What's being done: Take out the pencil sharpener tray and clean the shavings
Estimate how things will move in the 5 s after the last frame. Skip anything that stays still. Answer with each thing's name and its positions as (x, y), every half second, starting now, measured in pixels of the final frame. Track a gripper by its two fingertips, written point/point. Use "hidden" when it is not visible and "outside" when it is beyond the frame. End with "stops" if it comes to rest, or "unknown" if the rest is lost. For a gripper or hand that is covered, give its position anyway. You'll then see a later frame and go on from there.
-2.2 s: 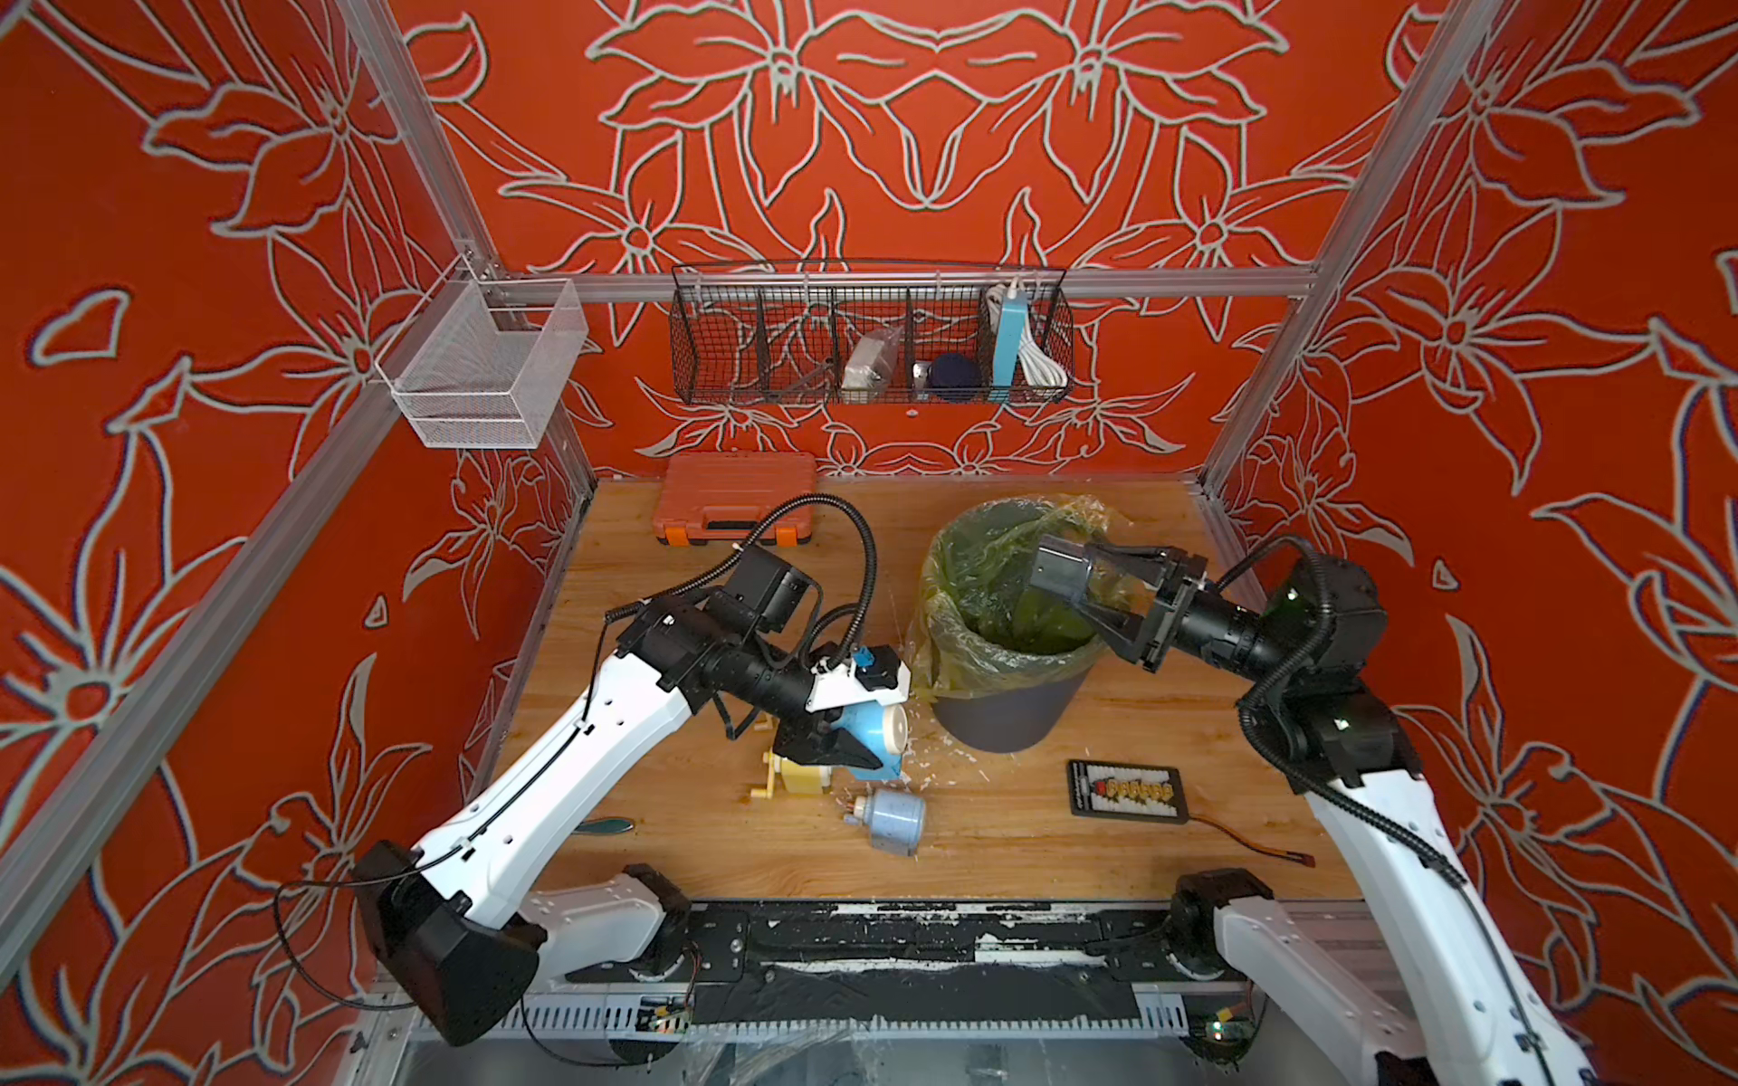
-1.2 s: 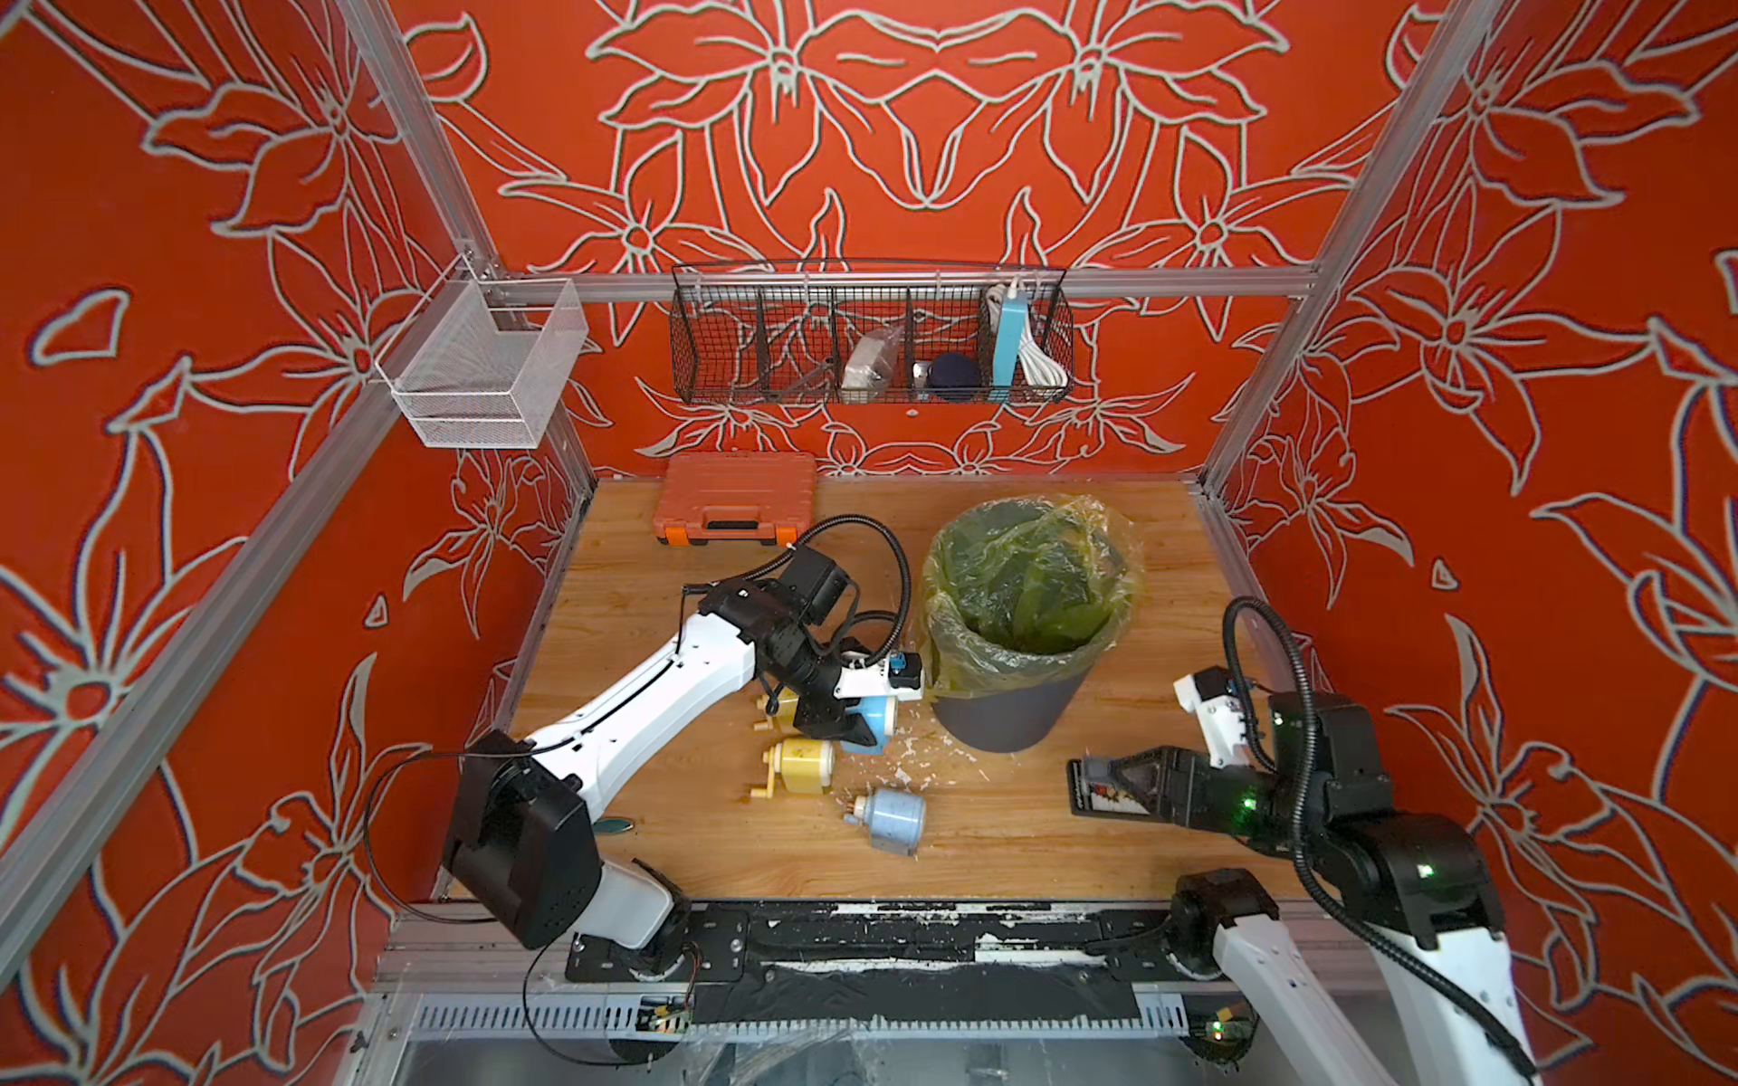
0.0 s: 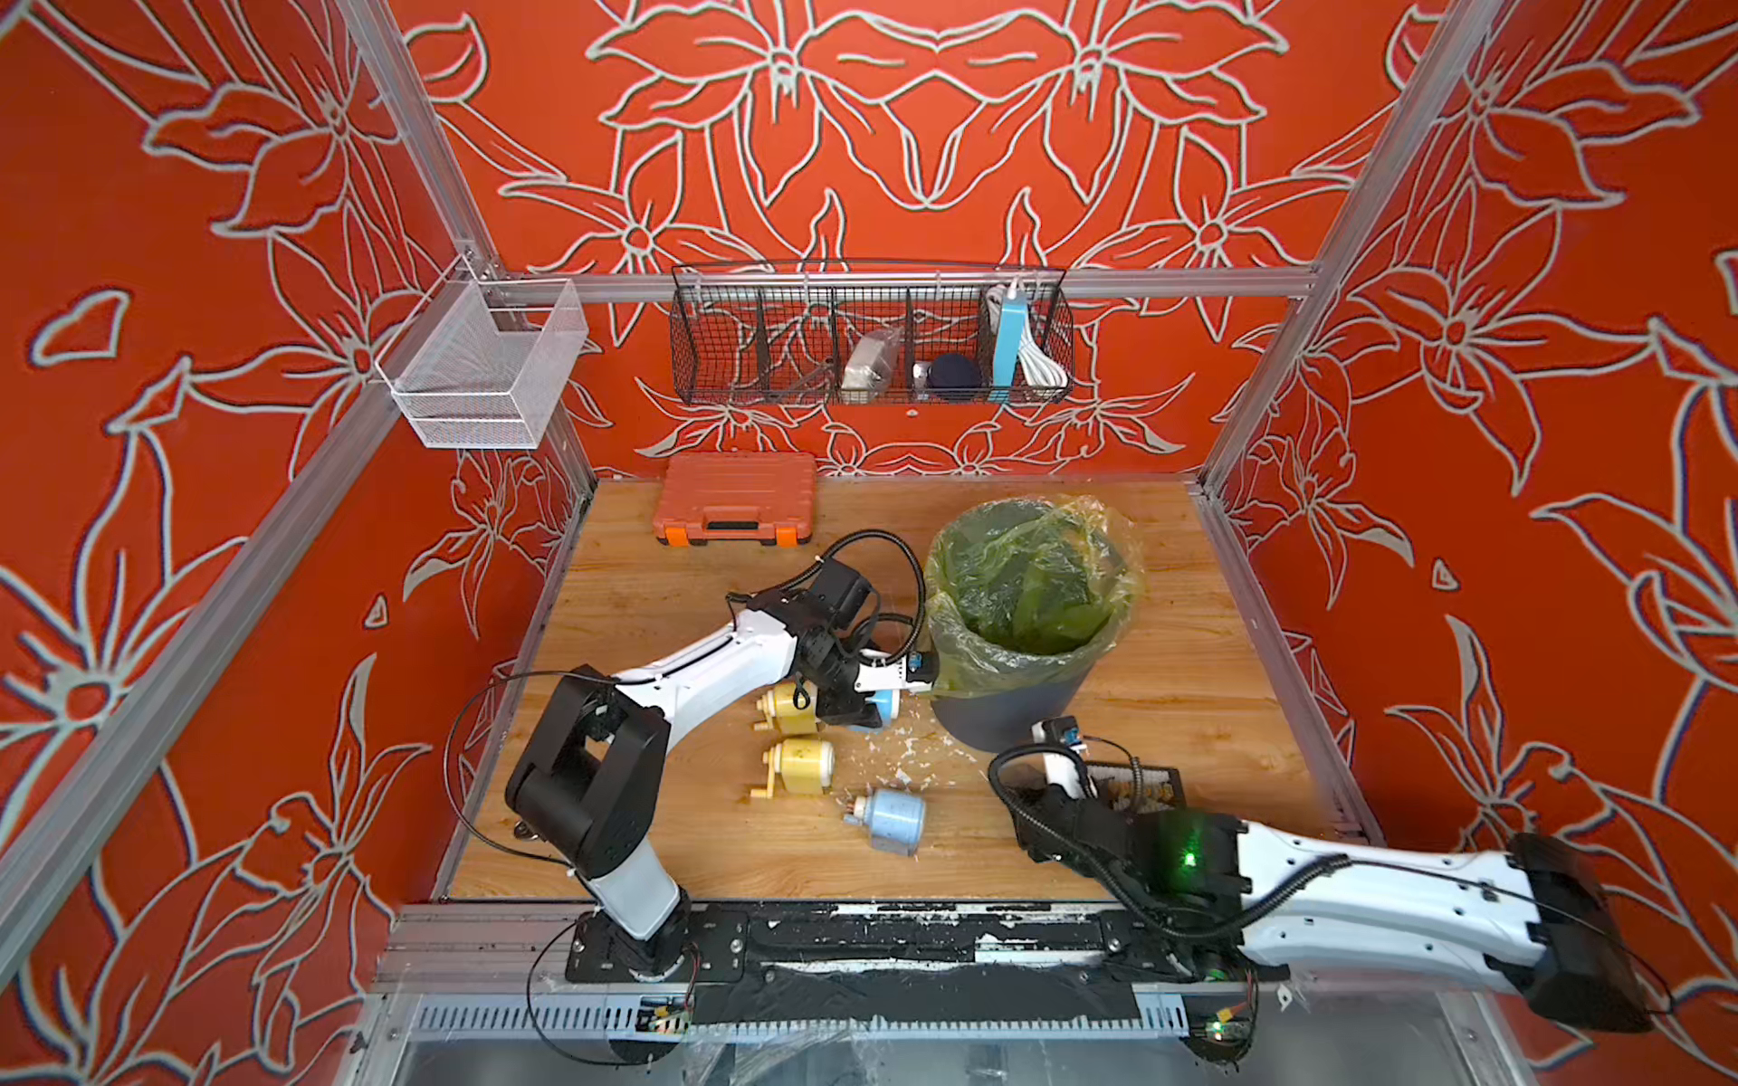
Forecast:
robot's left gripper: (879, 684)/(877, 722) (876, 693)/(875, 730) (878, 695)/(877, 733) (879, 682)/(881, 743) (868, 680)/(870, 750) (811, 654)/(824, 710) (796, 676)/(804, 726) (786, 681)/(793, 729) (800, 679)/(806, 718) (807, 684)/(812, 712) (812, 671)/(814, 708)
robot's right gripper: (1006, 791)/(1045, 782) (978, 798)/(1015, 788) (965, 800)/(1030, 784) (1020, 785)/(1086, 771) (1040, 786)/(1108, 765) (1065, 776)/(1128, 753) (1064, 774)/(1125, 746) (1060, 781)/(1118, 752) (1063, 782)/(1120, 753) (1059, 780)/(1112, 741) (953, 743)/(996, 669)

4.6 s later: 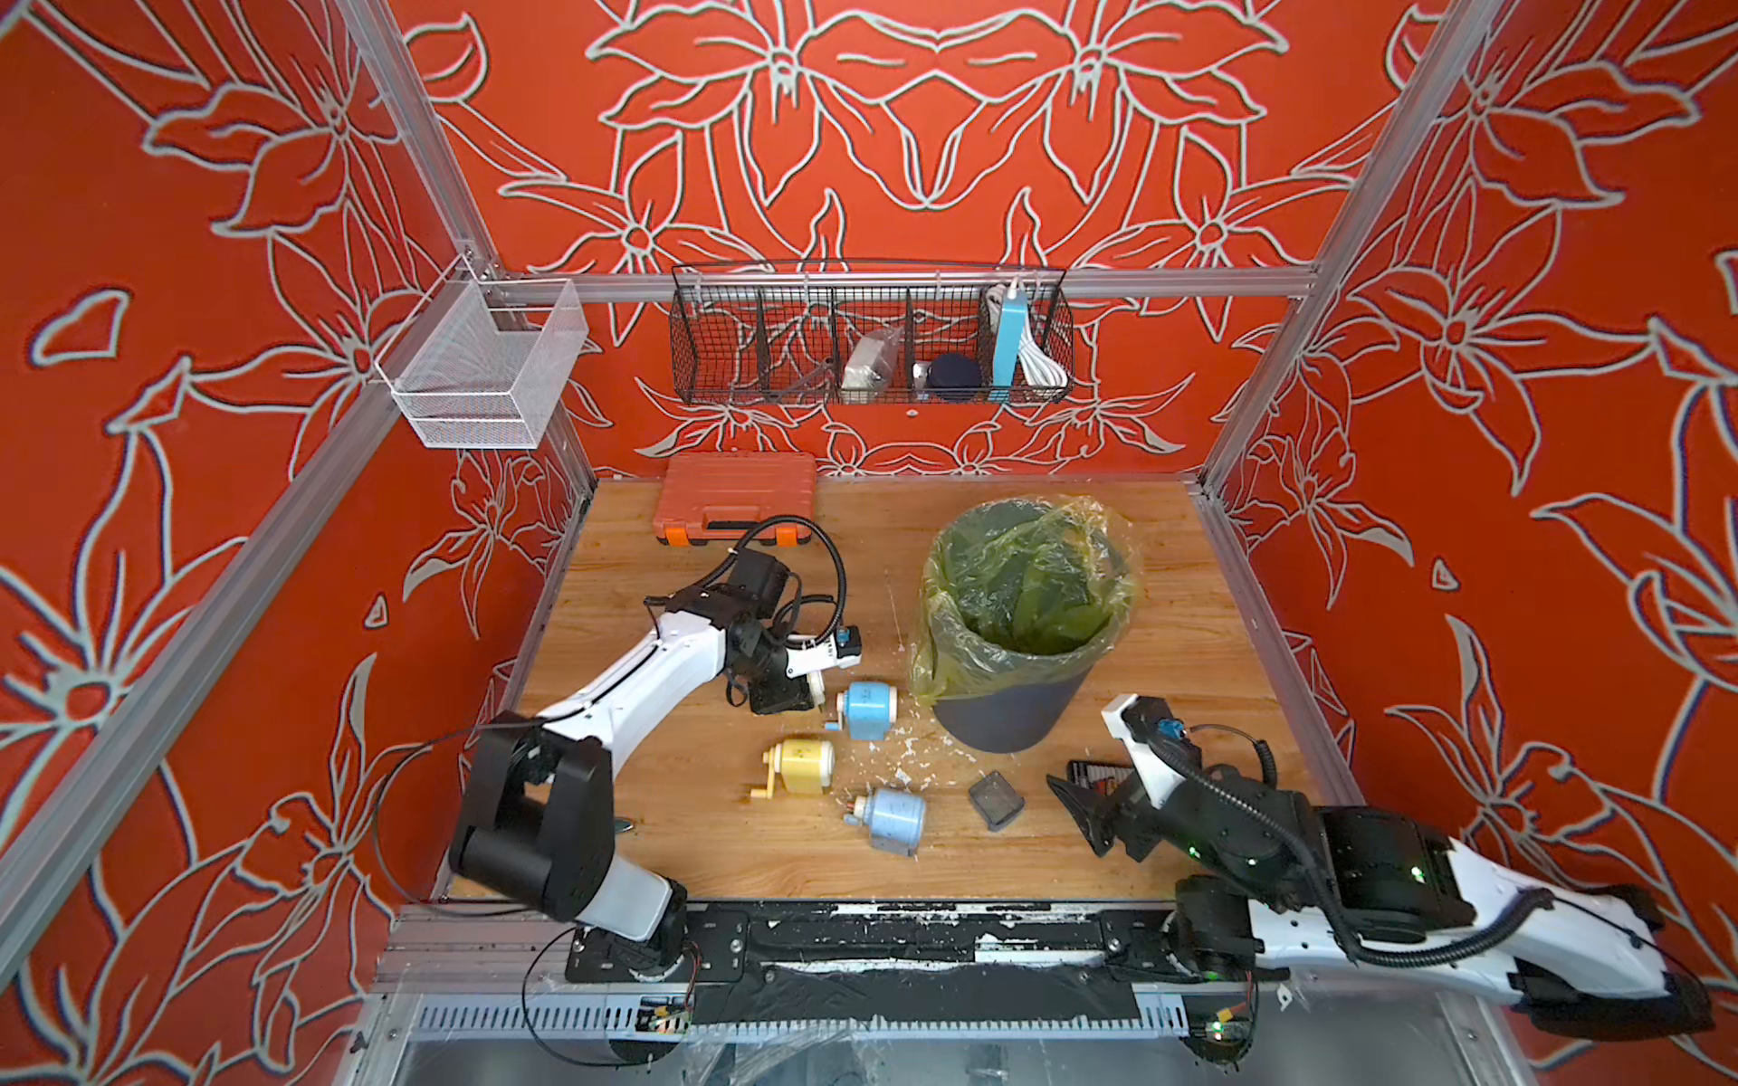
yellow pencil sharpener: (798, 684) (812, 709) (836, 744) stops
yellow translucent shavings tray: (817, 681) (834, 709) (872, 744) stops
robot's left gripper: (804, 675)/(809, 705) (825, 691)/(825, 731) (856, 727)/(851, 769) stops
robot's right gripper: (1046, 777)/(1103, 724) (930, 746)/(968, 669) (879, 785)/(891, 700) (876, 795)/(880, 721) (875, 788)/(879, 731) stops

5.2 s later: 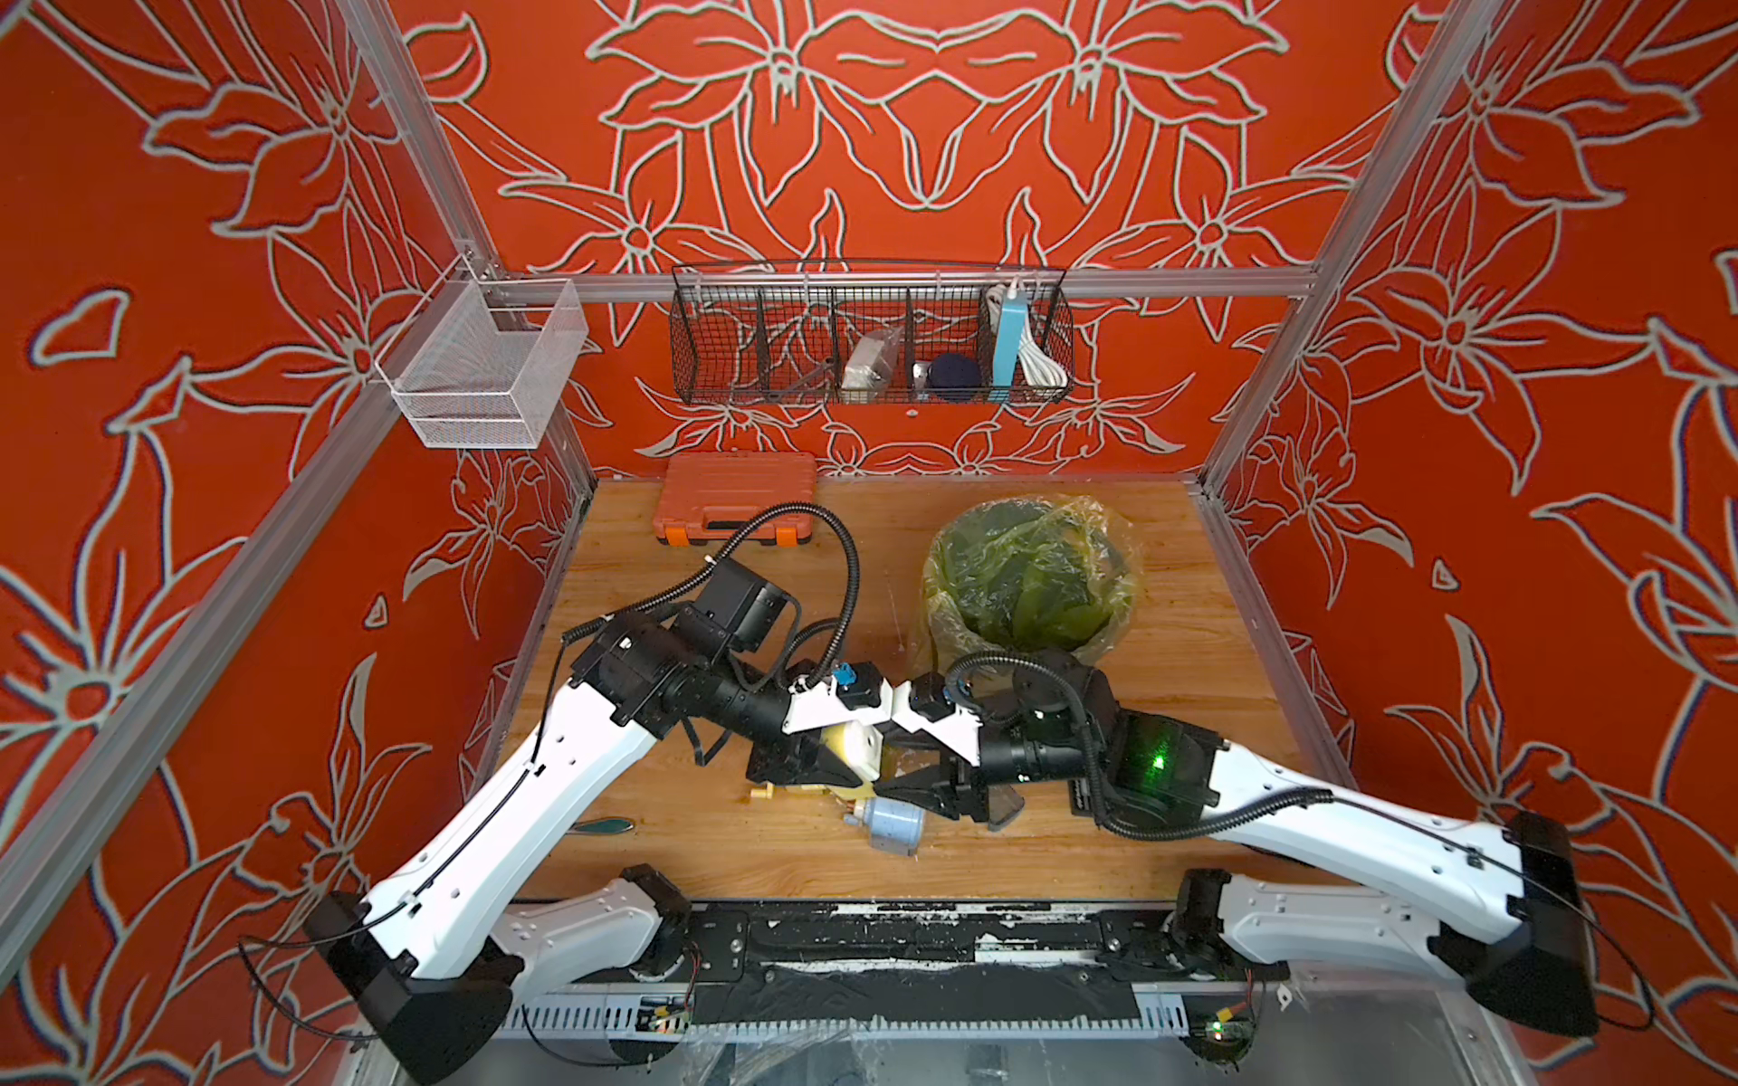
yellow pencil sharpener: (844, 749) (848, 759) (850, 772) (836, 766) (834, 761) (831, 768) (829, 773) (830, 770) (822, 733) (792, 674) (790, 669)
yellow translucent shavings tray: (880, 749) (900, 755) (924, 755) (967, 703) (1025, 590) (1036, 580) (1059, 566) (1059, 556) (1078, 554) (1147, 686) (1113, 741)
robot's left gripper: (864, 738)/(859, 781) (875, 745)/(868, 788) (869, 754)/(862, 797) (853, 747)/(847, 789) (848, 739)/(843, 780) (842, 748)/(837, 790) (843, 749)/(838, 792) (845, 750)/(840, 792) (837, 714)/(834, 754) (800, 661)/(805, 691) (794, 651)/(801, 677)
robot's right gripper: (877, 786)/(881, 742) (898, 788)/(903, 743) (929, 794)/(935, 748) (973, 728)/(991, 687) (1053, 560)/(1082, 564) (1050, 573)/(1045, 615) (1071, 562)/(1059, 605) (1060, 547)/(1047, 589) (1092, 542)/(1087, 575) (1135, 672)/(1165, 663) (1098, 751)/(1131, 751)

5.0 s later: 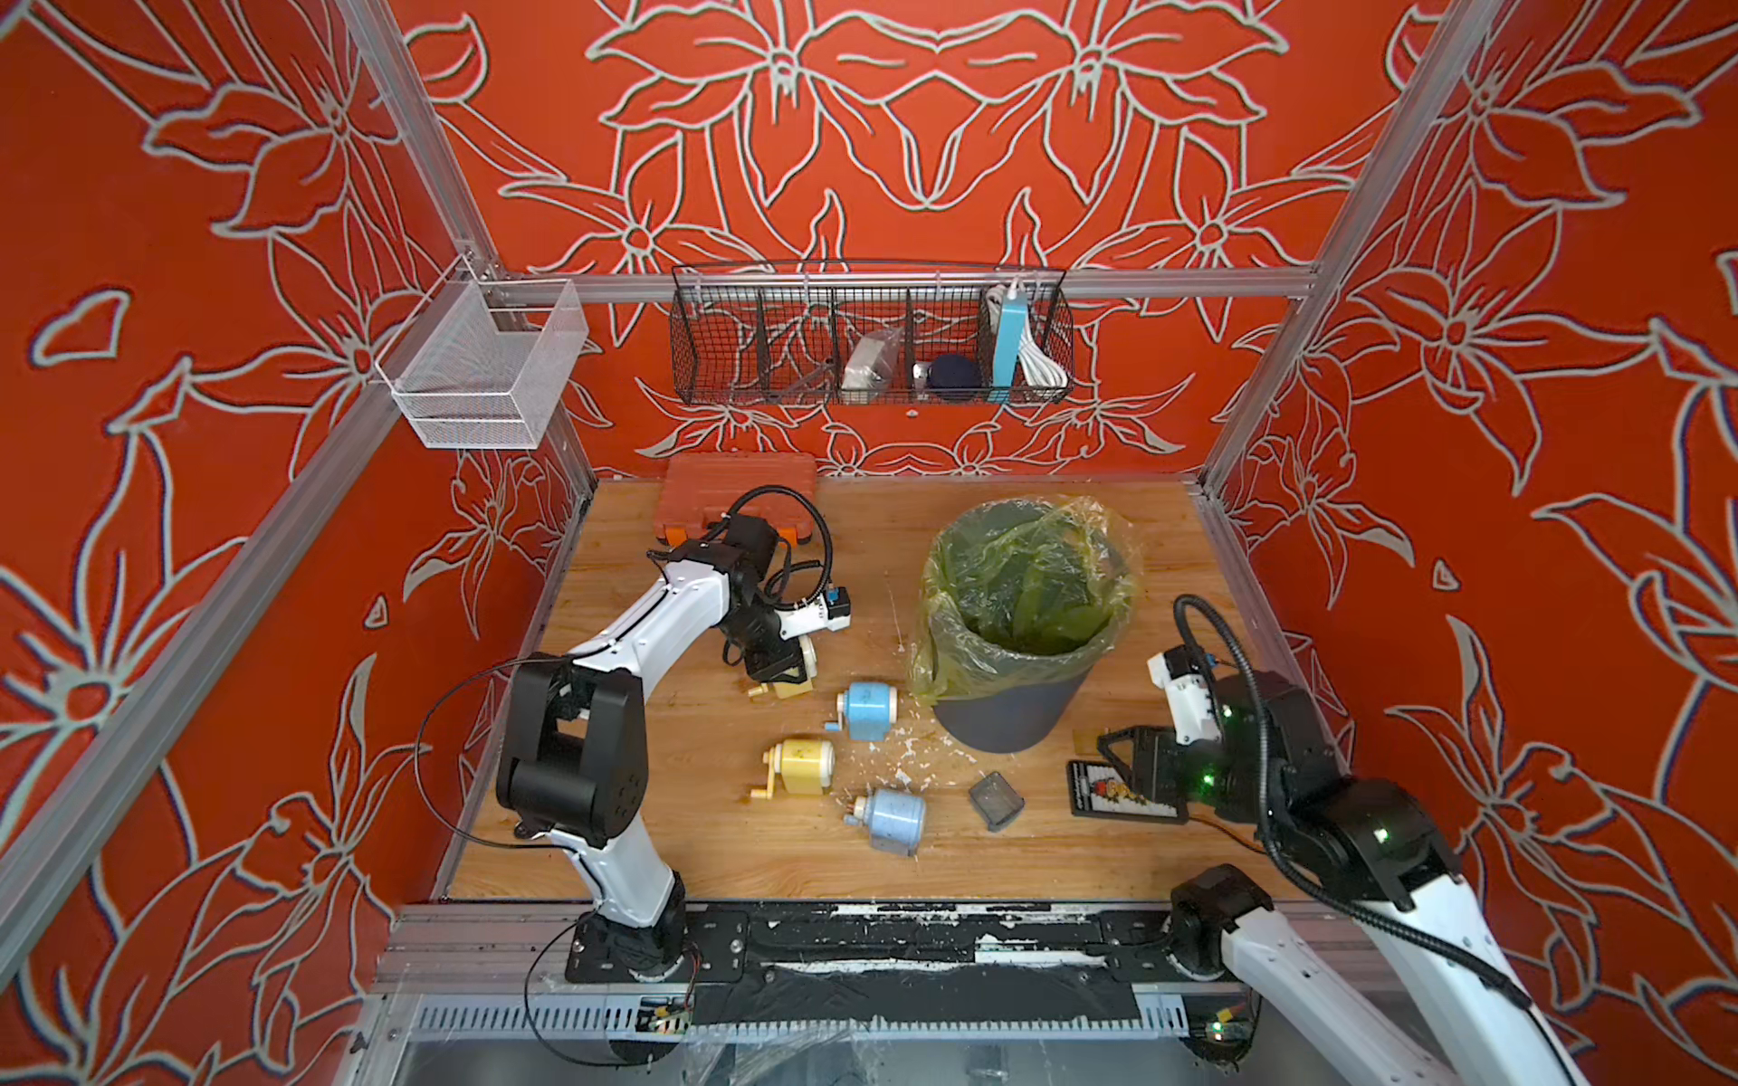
yellow translucent shavings tray: (1113, 741) hidden hidden (1037, 779) (1037, 779) (1037, 779) (1037, 779) hidden hidden hidden hidden
yellow pencil sharpener: (798, 768) (798, 768) (798, 768) (798, 768) (798, 768) (798, 768) (798, 768) (799, 757) (800, 744) (801, 730) (808, 765)
yellow translucent shavings tray: (823, 768) (823, 768) (823, 768) (823, 768) (823, 768) (823, 768) (823, 768) (824, 756) (826, 741) (828, 725) (840, 762)
robot's left gripper: (795, 652)/(802, 677) (790, 667)/(799, 692) (794, 670)/(802, 695) (793, 665)/(806, 701) (788, 657)/(808, 713) (779, 678)/(790, 747) (791, 734)/(793, 802) (803, 726)/(804, 778) (812, 751)/(813, 781) (810, 714)/(812, 751) (825, 746)/(822, 789)
robot's right gripper: (1101, 743)/(1134, 743) (1050, 762)/(1085, 755) (1042, 773)/(1079, 769) (1021, 773)/(1087, 767) (1039, 744)/(1108, 734) (1045, 737)/(1113, 720) (1047, 738)/(1114, 719) (1055, 742)/(1123, 724) (1060, 744)/(1127, 725) (995, 727)/(1058, 673) (874, 795)/(893, 707)

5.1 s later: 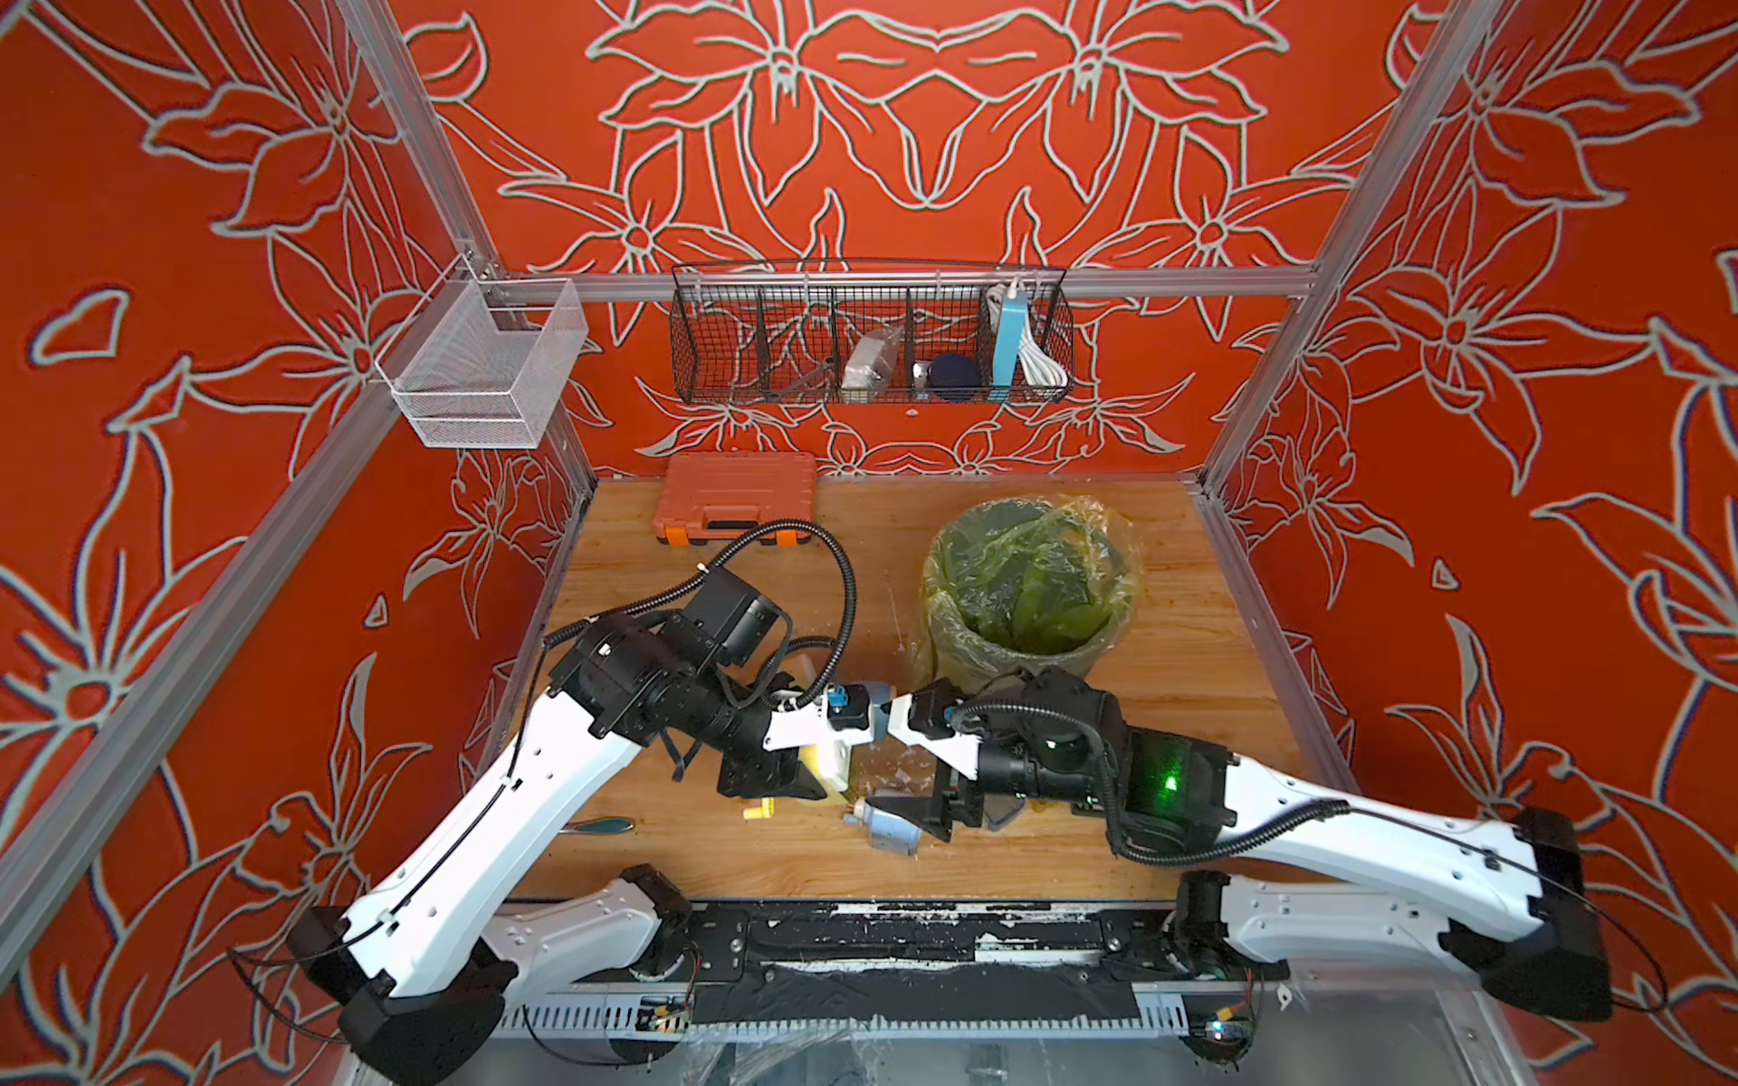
yellow translucent shavings tray: (842, 768) (847, 774) (848, 776) (853, 774) (856, 774) (861, 774) (868, 778) (893, 778) (925, 765) (1012, 633) (1027, 591)
robot's right gripper: (868, 802)/(883, 714) (853, 819)/(857, 742) (850, 816)/(852, 754) (852, 819)/(855, 759) (860, 816)/(863, 754) (861, 809)/(863, 762) (865, 807)/(868, 761) (898, 806)/(901, 760) (935, 796)/(941, 751) (1011, 651)/(1040, 621) (1039, 578)/(1059, 601)

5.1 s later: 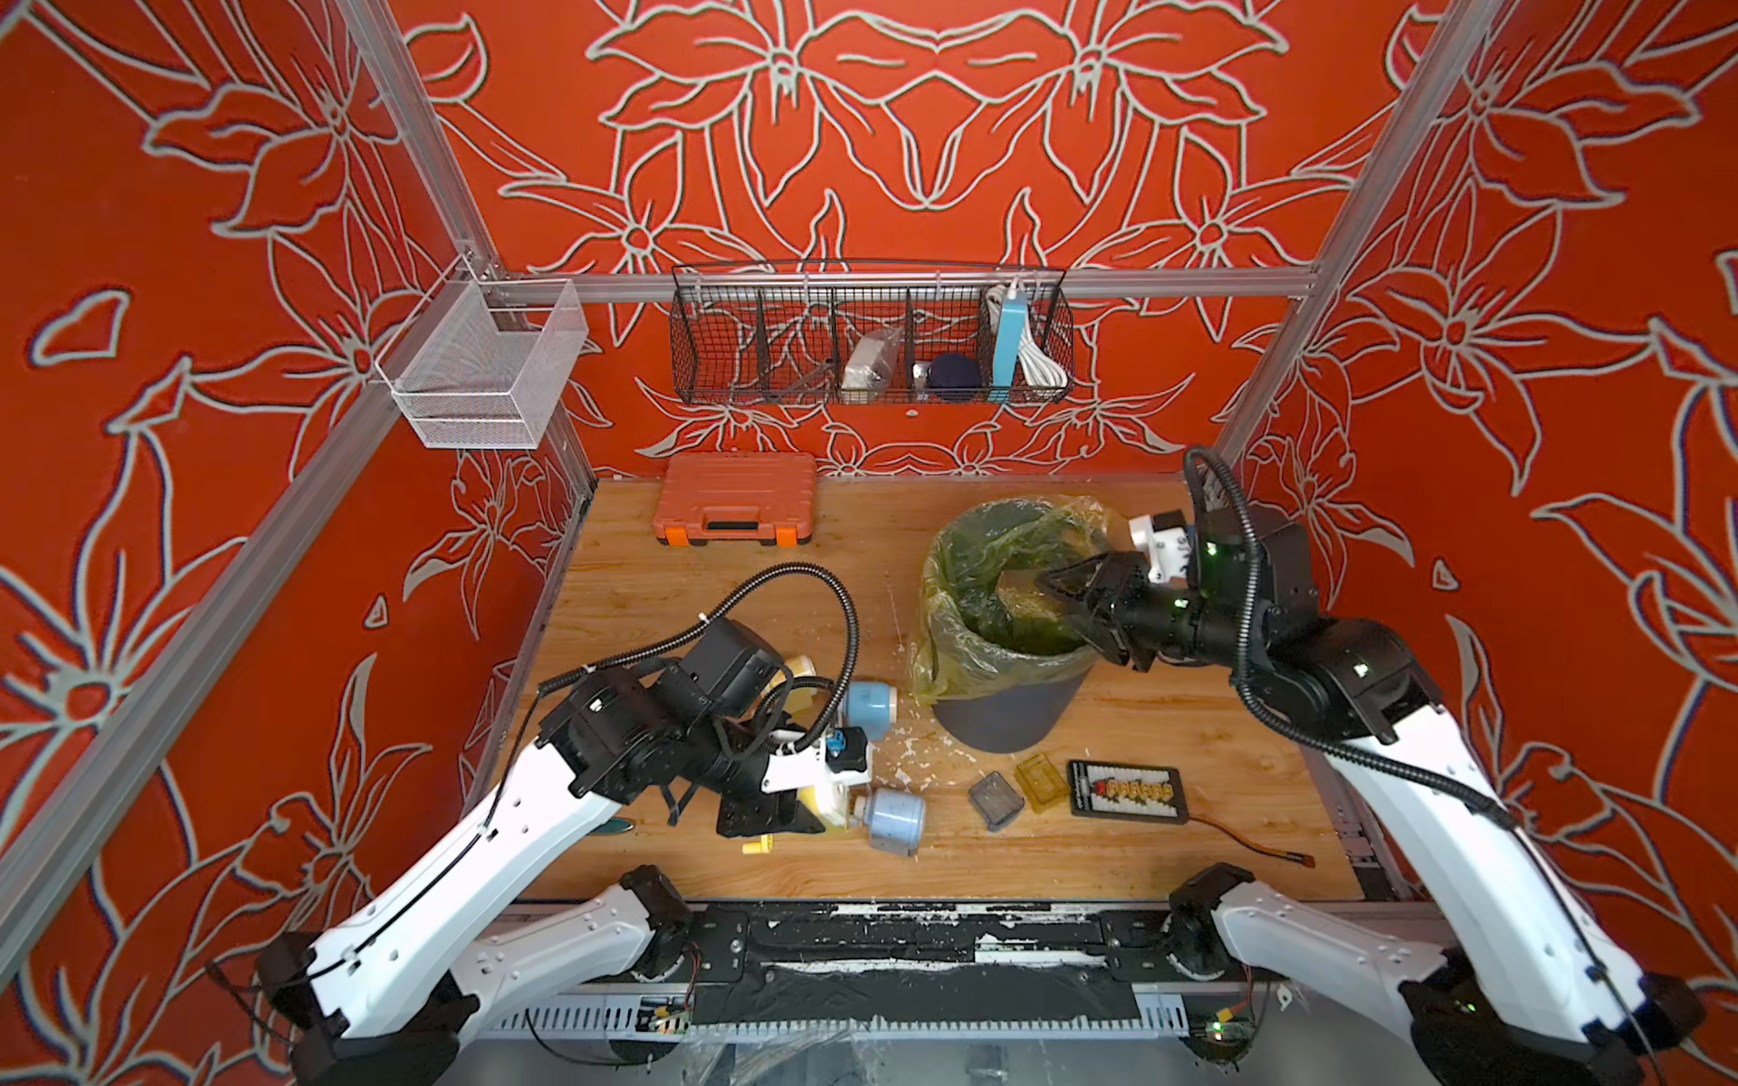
yellow translucent shavings tray: (1026, 589) (1039, 572) (1047, 540) (1052, 529) (1070, 568) (1083, 679) (1073, 682) (1112, 612) (1102, 650) (1056, 681) (1046, 681)
gray bin with yellow-green liner: (1024, 619) (1024, 619) (1024, 619) (1024, 619) (1024, 619) (1023, 620) (1007, 613) (969, 589) stops
robot's left gripper: (823, 781)/(820, 826) (823, 787)/(819, 832) (824, 787)/(821, 832) (815, 802)/(812, 845) (793, 787)/(795, 823) (799, 776)/(801, 810) (803, 766)/(806, 798) stops
robot's right gripper: (1039, 582)/(1055, 611) (1071, 542)/(1059, 583) (1072, 528)/(1056, 568) (1061, 523)/(1048, 561) (1098, 554)/(1106, 568) (1074, 698)/(1096, 684) (1031, 670)/(1061, 650) (1152, 606)/(1196, 603) (1094, 670)/(1129, 678) (1043, 676)/(1072, 686) (1029, 669)/(1088, 686)

